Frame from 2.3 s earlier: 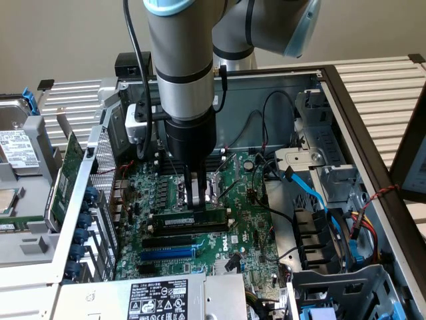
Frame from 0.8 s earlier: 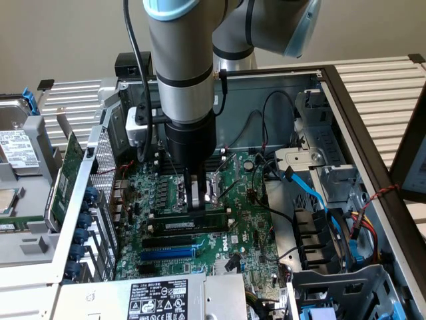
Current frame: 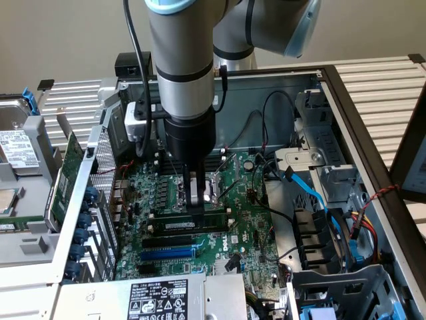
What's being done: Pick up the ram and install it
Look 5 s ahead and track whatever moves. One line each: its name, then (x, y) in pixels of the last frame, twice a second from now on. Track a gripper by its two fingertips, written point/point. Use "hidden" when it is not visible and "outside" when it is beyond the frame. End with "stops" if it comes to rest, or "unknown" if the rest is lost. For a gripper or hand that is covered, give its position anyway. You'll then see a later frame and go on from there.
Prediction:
black two-finger gripper: (198, 224)/(198, 214) (198, 221)/(198, 214) (197, 217)/(197, 213) (197, 214)/(197, 212) (196, 213)/(196, 211) (196, 213)/(196, 211) (194, 212)/(194, 210) (193, 212)/(193, 210) stops

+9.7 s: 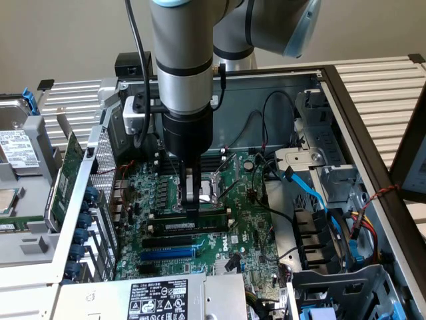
black two-finger gripper: (192, 219)/(192, 217) (192, 219)/(192, 218) (192, 219)/(192, 217) (192, 215)/(192, 213) (192, 212)/(192, 210) (191, 209)/(191, 207) stops

